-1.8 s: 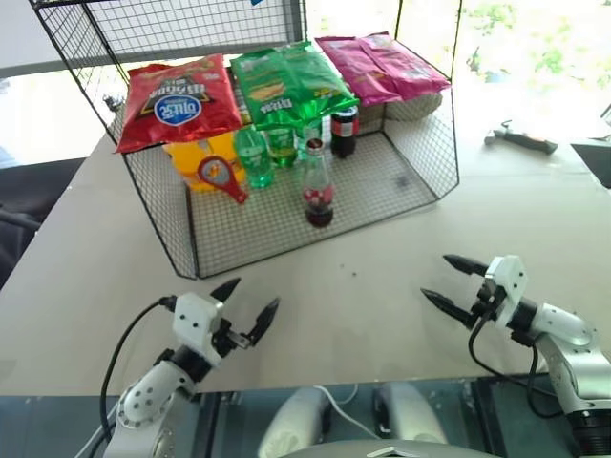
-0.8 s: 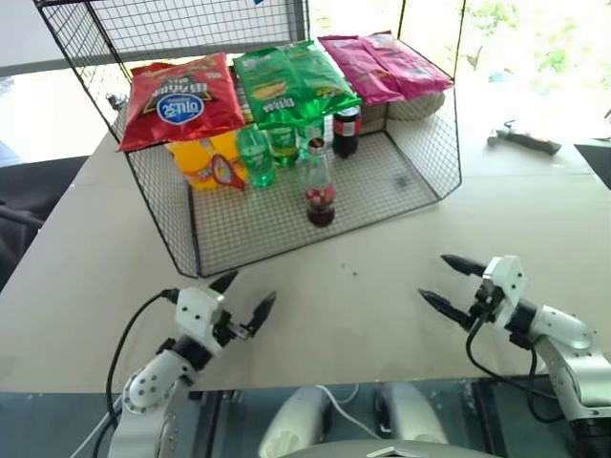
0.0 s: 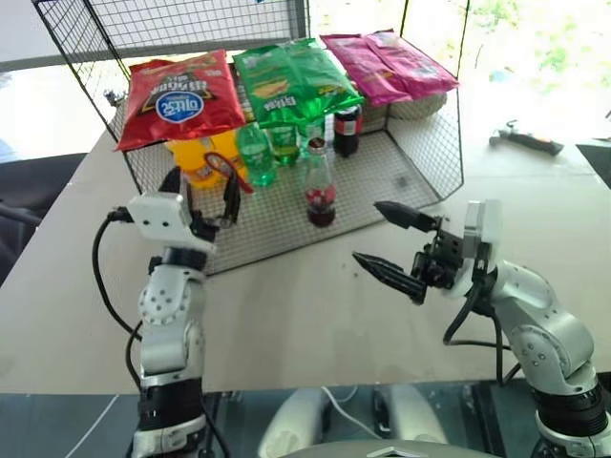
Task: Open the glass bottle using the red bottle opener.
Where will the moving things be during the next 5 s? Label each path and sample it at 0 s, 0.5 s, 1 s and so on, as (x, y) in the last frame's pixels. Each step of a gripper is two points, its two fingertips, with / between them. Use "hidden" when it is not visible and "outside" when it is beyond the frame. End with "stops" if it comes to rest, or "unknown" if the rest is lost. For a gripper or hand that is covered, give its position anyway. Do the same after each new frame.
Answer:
red bottle opener: (227, 171) (219, 175) (227, 168) (235, 161) (278, 197) (326, 241) (336, 246) (343, 252) (383, 242) (420, 215) (434, 201)
left gripper: (178, 167)/(234, 172) (188, 149)/(241, 156) (209, 150)/(239, 154) (230, 151)/(238, 152) (277, 187)/(283, 190) (327, 232)/(333, 236) (340, 236)/(346, 239) (348, 241)/(354, 246) (323, 232)/(342, 241) (288, 197)/(324, 209) (290, 170)/(331, 185)
right gripper: (373, 203)/(352, 253) (376, 201)/(353, 248) (378, 203)/(355, 248) (380, 204)/(356, 248) (369, 226)/(349, 264) (355, 253)/(340, 284) (339, 276)/(334, 289) (345, 286)/(343, 294) (380, 274)/(378, 280) (410, 243)/(408, 248) (420, 227)/(418, 231)

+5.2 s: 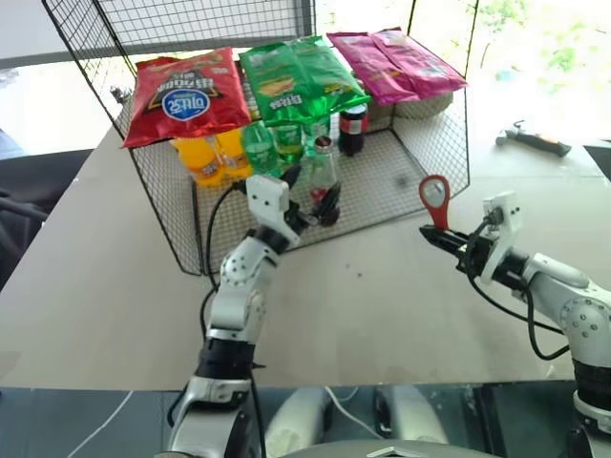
red bottle opener: (435, 201) (434, 202) (431, 202) (430, 198) (421, 197) (419, 196) (417, 195) (410, 191) (376, 177) (356, 196) (346, 203)
glass cola bottle: (326, 186) (324, 185) (323, 183) (340, 213) (328, 236) (328, 240) stops
red bottle cap: (323, 141) (321, 140) (318, 138) (338, 168) (329, 192) (328, 198) (328, 204) stops
left gripper: (301, 165)/(341, 182) (308, 166)/(345, 179) (313, 164)/(347, 171) (334, 192)/(372, 206) (323, 214)/(362, 230) (326, 206)/(362, 230) (331, 193)/(363, 228) (336, 194)/(366, 228) (342, 195)/(360, 217) (335, 198)/(356, 215) (332, 199)/(355, 216)
right gripper: (421, 226)/(419, 230) (418, 227)/(417, 230) (415, 227)/(413, 231) (413, 223)/(411, 227) (407, 222)/(405, 226) (405, 221)/(403, 225) (403, 220)/(401, 224) (398, 215)/(396, 219) (376, 195)/(371, 200) (365, 192)/(364, 201) (358, 189)/(356, 199)

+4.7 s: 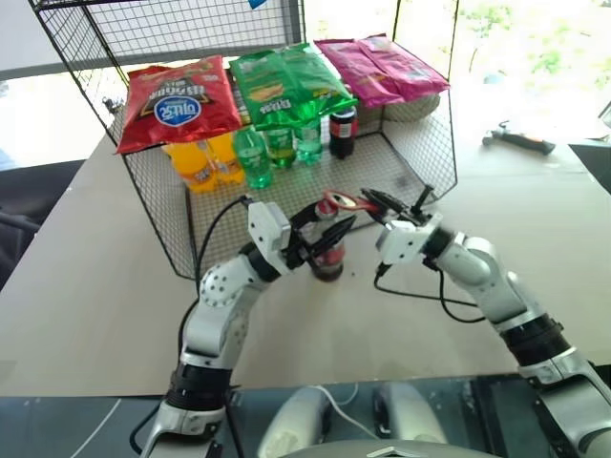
red bottle opener: (348, 201) (344, 203) (340, 205) (337, 206) (334, 205) (330, 204) (344, 179) (361, 158) (366, 161) (367, 161) (355, 174)
left gripper: (333, 198)/(356, 216) (330, 200)/(354, 216) (328, 201)/(352, 216) (326, 202)/(351, 217) (325, 203)/(353, 216) (324, 204)/(355, 215) (327, 202)/(360, 222) (332, 200)/(364, 233) (327, 200)/(359, 235) (320, 209)/(351, 236) (317, 215)/(348, 235)
right gripper: (361, 189)/(360, 199) (355, 189)/(354, 199) (350, 189)/(348, 198) (347, 186)/(345, 194) (345, 181)/(343, 189) (342, 178)/(339, 186) (358, 160)/(354, 169) (374, 146)/(370, 156) (379, 149)/(374, 159) (379, 150)/(375, 159) (366, 163)/(363, 172)

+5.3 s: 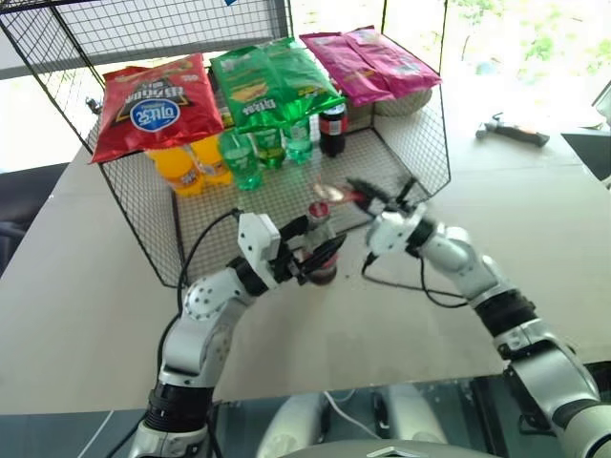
red bottle opener: (337, 194) (328, 209) (327, 212) (327, 212) (327, 209) (329, 204) (332, 195) (324, 194) (334, 206) (328, 212) (324, 210)
right gripper: (347, 179)/(346, 189) (338, 192)/(336, 201) (336, 194)/(334, 203) (337, 192)/(334, 201) (337, 184)/(335, 193) (339, 174)/(337, 182) (343, 158)/(341, 166) (334, 155)/(333, 162) (344, 187)/(341, 196) (337, 192)/(335, 201) (335, 181)/(333, 189)

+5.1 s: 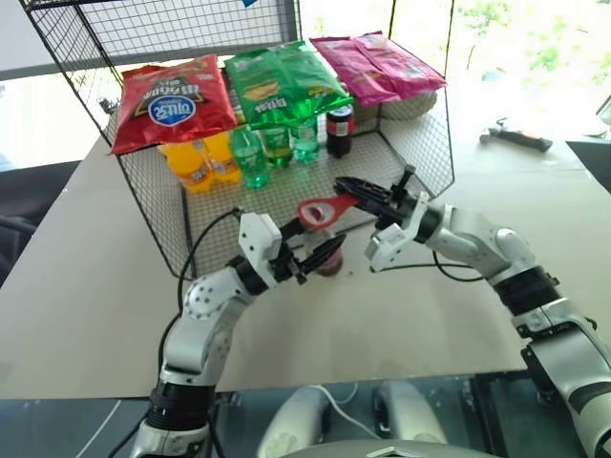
red bottle opener: (324, 210) (325, 209) (333, 203) (346, 187) (357, 170) (352, 194) (361, 185) (359, 183) (345, 174) (357, 133) (369, 127)
glass cola bottle: (323, 243) (333, 238) (336, 234) (339, 234) (339, 233) (341, 229) (344, 224) stops
red bottle cap: (314, 213) (316, 213) (324, 206) (330, 203) (332, 202) (339, 193) (349, 184) (348, 183) (338, 187) hidden hidden
left gripper: (308, 217)/(347, 234) (310, 216)/(353, 230) (318, 211)/(357, 227) (325, 207)/(362, 223) (328, 205)/(364, 222) (334, 199)/(367, 217) (339, 192)/(371, 209) (340, 191)/(373, 207) (339, 193)/(375, 208) (344, 190)/(373, 208) (342, 185)/(374, 205)
right gripper: (335, 178)/(333, 187) (337, 174)/(335, 183) (345, 169)/(343, 178) (358, 153)/(355, 162) (371, 140)/(367, 149) (364, 173)/(360, 181) (371, 168)/(368, 177) (370, 164)/(367, 173) (362, 142)/(359, 150) (381, 102)/(376, 111) (386, 106)/(382, 115)

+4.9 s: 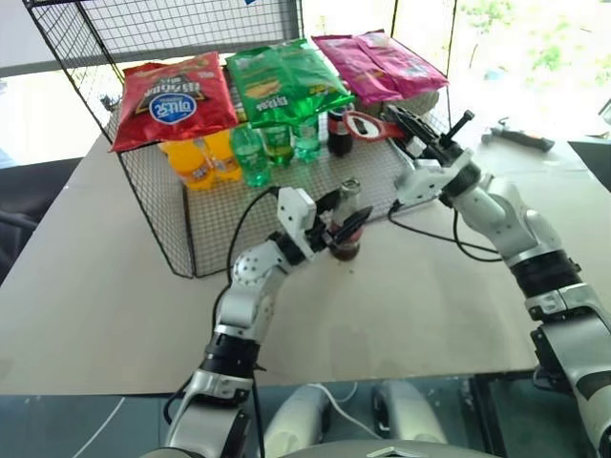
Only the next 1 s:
red bottle opener: (369, 127) (368, 129) (387, 130)
left gripper: (343, 189)/(373, 206) (338, 172)/(376, 201) (333, 183)/(365, 216)
right gripper: (387, 105)/(383, 114) (386, 109)/(381, 118) (402, 119)/(397, 130)

